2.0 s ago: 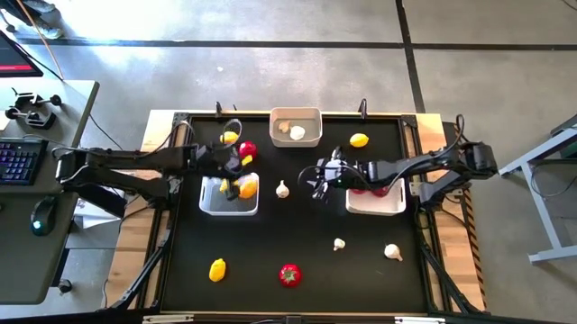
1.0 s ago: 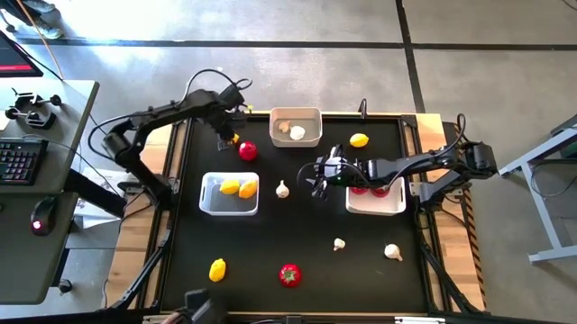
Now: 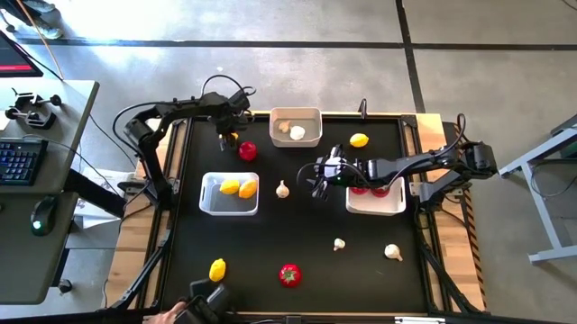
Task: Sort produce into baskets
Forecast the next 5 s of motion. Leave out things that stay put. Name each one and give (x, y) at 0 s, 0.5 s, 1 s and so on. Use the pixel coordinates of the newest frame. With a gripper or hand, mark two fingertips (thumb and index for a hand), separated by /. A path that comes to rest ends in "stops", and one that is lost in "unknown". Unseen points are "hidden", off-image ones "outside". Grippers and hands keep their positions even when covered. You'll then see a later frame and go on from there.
yellow lemon: (229, 139) (227, 162) (225, 176) hidden hidden hidden hidden hidden hidden hidden hidden
left gripper: (226, 145)/(234, 133) (225, 168)/(230, 156) (221, 185)/(225, 173) (216, 194)/(219, 182) (213, 197)/(217, 185) (211, 198)/(215, 187) (208, 200)/(214, 189) (208, 200)/(214, 188) (208, 202)/(215, 188) (226, 199)/(229, 190) (247, 193)/(247, 189)
right gripper: (306, 182)/(306, 179) (306, 182)/(306, 180) (307, 183)/(307, 180) (307, 183)/(307, 180) (307, 183)/(307, 180) (307, 183)/(307, 180) (307, 183)/(307, 180) (307, 183)/(307, 180) (307, 183)/(307, 181) (301, 191)/(301, 186) (286, 198)/(287, 185)

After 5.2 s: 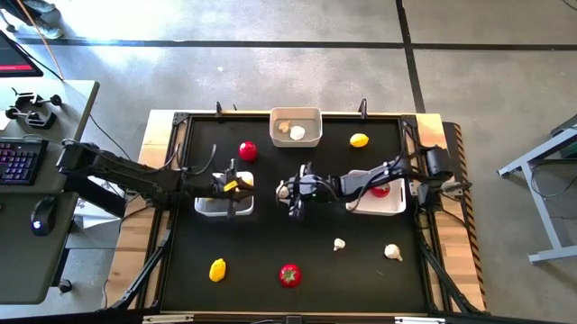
white garlic bulb: (282, 190) (281, 189) (279, 189) (293, 143) (305, 121) (308, 121) hidden hidden (311, 128) stops
right gripper: (279, 200)/(281, 183) (279, 197)/(280, 183) (279, 195)/(280, 184) (292, 149)/(296, 138) (301, 128)/(307, 118) (304, 127)/(310, 117) (306, 132)/(313, 121) (294, 142)/(299, 130) (308, 193)/(310, 182) (312, 236)/(312, 227) (307, 263)/(303, 251)
hand on the right: outside outside outside outside (343, 322)/(347, 316) (343, 317)/(348, 306) (344, 317)/(348, 302) outside outside outside outside

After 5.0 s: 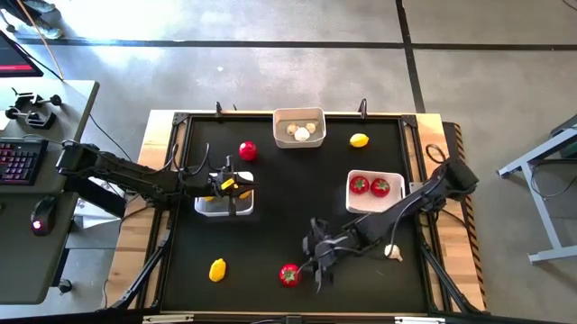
red tomato: (290, 275) (290, 275) (290, 275) (290, 275) (288, 274) (307, 230) (363, 198) (370, 194) (369, 197) stops
right gripper: (307, 263)/(303, 251) (300, 277)/(291, 261) (296, 282)/(286, 264) (294, 284)/(284, 265) (292, 283)/(282, 264) (311, 240)/(302, 221) (365, 208)/(358, 189) (371, 204)/(365, 185) (370, 208)/(362, 187) (366, 211)/(361, 190) (347, 250)/(341, 237)

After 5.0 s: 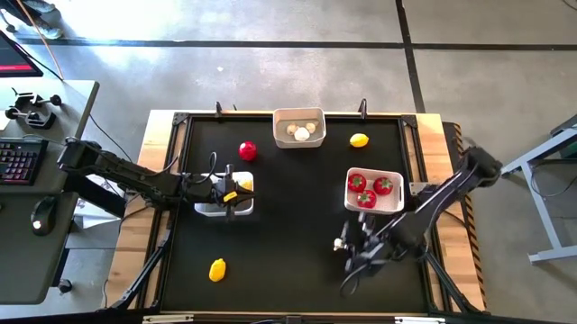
left gripper: (258, 196)/(258, 193) (257, 198)/(257, 195) (257, 198)/(257, 195) (257, 198)/(257, 195) (257, 198)/(257, 195) (257, 198)/(257, 195) (257, 198)/(257, 195) (258, 192)/(258, 189) (257, 186)/(257, 183) stops
right gripper: (347, 250)/(341, 237) (337, 254)/(331, 239) (335, 251)/(329, 235) (331, 248)/(327, 234) (327, 244)/(324, 234) (322, 233)/(319, 225) (305, 174)/(306, 166) (301, 134)/(305, 126) (303, 125)/(307, 118) stops

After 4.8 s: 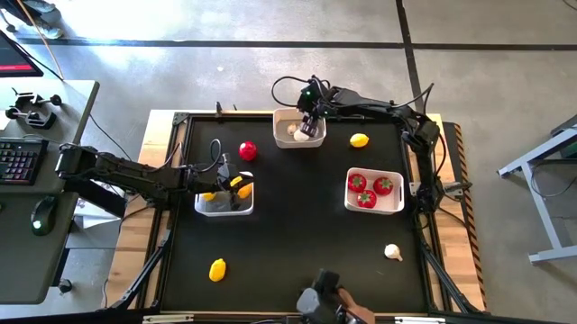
yellow lemon: (359, 140) (359, 140) (359, 140) (359, 140) (358, 141) (356, 142) (341, 140) (314, 151) (290, 170) (286, 179) (283, 186)
left gripper: (256, 180)/(256, 177) (255, 184)/(255, 181) (255, 184)/(255, 182) (255, 184)/(255, 182) (255, 184)/(255, 182) (255, 185)/(255, 182) (256, 184)/(256, 182) (258, 186)/(258, 183) (263, 190)/(263, 186) (273, 195)/(274, 185) (281, 199)/(282, 184)
right gripper: (302, 129)/(307, 121) (302, 128)/(307, 119) (318, 134)/(321, 122) (345, 145)/(346, 130) (350, 147)/(352, 132) (350, 148)/(353, 134) (337, 147)/(340, 133) (312, 159)/(313, 144) (288, 178)/(288, 162) (284, 188)/(284, 170) (281, 195)/(281, 177)
hand on the right: (340, 309)/(341, 290) (340, 319)/(343, 306) outside outside (389, 319)/(398, 304) (388, 320)/(396, 307) outside outside outside outside outside

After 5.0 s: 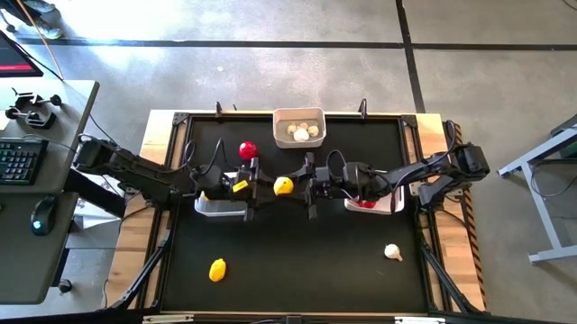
yellow lemon: (283, 186) (284, 187) (284, 187) (284, 188) (285, 188) (280, 187) (271, 187) (246, 192) (224, 196) (220, 200) (219, 201)
left gripper: (281, 199)/(282, 184) (282, 198)/(283, 185) (282, 198)/(283, 185) (283, 195)/(283, 186) (284, 195)/(284, 186) (279, 194)/(279, 185) (271, 194)/(271, 185) (245, 197)/(247, 188) (223, 202)/(226, 191) (218, 206)/(223, 194) (217, 207)/(224, 193)

